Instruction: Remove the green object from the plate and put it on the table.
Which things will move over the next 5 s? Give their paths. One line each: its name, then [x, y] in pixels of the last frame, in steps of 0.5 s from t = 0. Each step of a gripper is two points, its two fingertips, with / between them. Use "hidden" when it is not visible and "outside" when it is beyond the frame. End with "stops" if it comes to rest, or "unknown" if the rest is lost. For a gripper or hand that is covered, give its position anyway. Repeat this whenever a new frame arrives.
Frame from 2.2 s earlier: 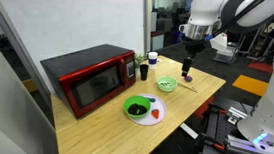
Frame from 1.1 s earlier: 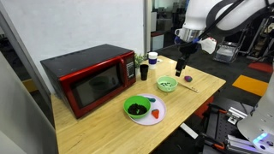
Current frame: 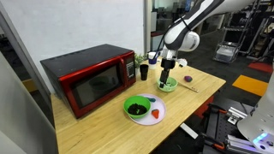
gripper: [164, 83]/[162, 87] [157, 87]/[155, 92] [155, 89]/[154, 93] [154, 90]/[152, 95] [153, 90]/[152, 94] [154, 91]/[153, 96] [153, 93]/[153, 97] [152, 92]/[152, 97] [152, 93]/[152, 99] stops

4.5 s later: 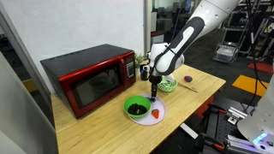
dark green toy vegetable: [149, 99] [149, 99] [149, 99] [149, 99] [149, 99] [149, 99] [149, 99] [149, 99] [149, 99] [150, 96] [155, 84]
gripper: [153, 95]/[153, 100] [153, 94]/[153, 99] [153, 95]/[153, 100] [154, 96]/[153, 102] [154, 96]/[154, 102] [155, 97]/[155, 102] [155, 97]/[155, 102] [155, 98]/[154, 103] [154, 99]/[154, 102] [153, 96]/[153, 99] [151, 81]/[150, 83]

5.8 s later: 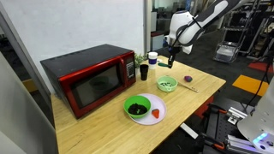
dark green toy vegetable: [164, 65] [176, 65] [177, 68] [171, 72] [169, 68] [170, 66] [173, 68] [175, 73] [177, 75] [179, 76] [179, 76]
gripper: [171, 65]/[170, 67] [185, 63]/[184, 65] [185, 69]/[184, 70] [176, 73]/[175, 74] [172, 68]/[171, 69] [176, 66]/[176, 67] [178, 67]/[179, 68] [179, 72]/[180, 73] [182, 74]/[182, 75] [184, 74]/[184, 77] [182, 70]/[183, 75]

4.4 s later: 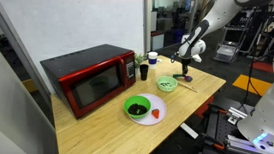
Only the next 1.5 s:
gripper: [184, 75]/[184, 76] [183, 71]/[183, 76] [180, 62]/[179, 67] [178, 51]/[178, 55]

